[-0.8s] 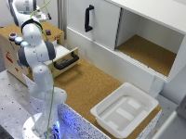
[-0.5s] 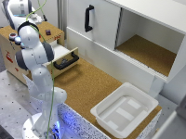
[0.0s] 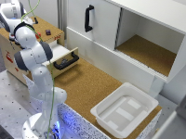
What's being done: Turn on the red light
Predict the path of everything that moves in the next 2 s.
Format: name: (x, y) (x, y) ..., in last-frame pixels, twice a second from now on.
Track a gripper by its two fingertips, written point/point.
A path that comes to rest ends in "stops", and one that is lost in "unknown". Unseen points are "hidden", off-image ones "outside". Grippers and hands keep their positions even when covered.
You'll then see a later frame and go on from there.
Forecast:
robot gripper: (14, 36)/(21, 34) (11, 34)/(18, 33) (10, 33)/(15, 32) (9, 32)/(12, 31) (10, 33)/(11, 32)

